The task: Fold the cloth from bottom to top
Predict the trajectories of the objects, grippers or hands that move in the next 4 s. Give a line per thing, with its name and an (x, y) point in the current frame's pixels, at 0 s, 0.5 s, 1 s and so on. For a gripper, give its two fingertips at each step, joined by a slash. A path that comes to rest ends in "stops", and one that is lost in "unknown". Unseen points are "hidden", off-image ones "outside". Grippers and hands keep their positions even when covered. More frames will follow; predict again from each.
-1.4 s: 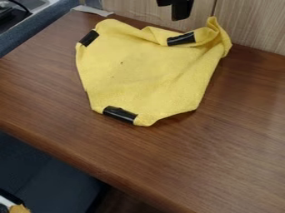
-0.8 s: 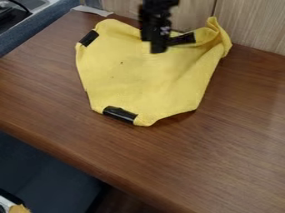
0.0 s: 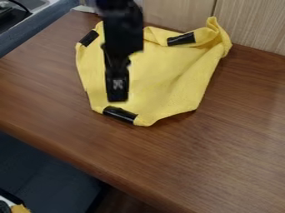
yellow cloth with black tape: (147, 69) (147, 69) (148, 67) (146, 68) (151, 62) (155, 58) stops
black robot gripper: (118, 100)/(116, 79) (119, 123)/(121, 101) (123, 116)/(124, 111) (117, 115)/(119, 111) (123, 85)/(125, 82) (152, 59)/(152, 56) (172, 70)/(170, 67) (172, 73)/(170, 66) (169, 80)/(168, 59)

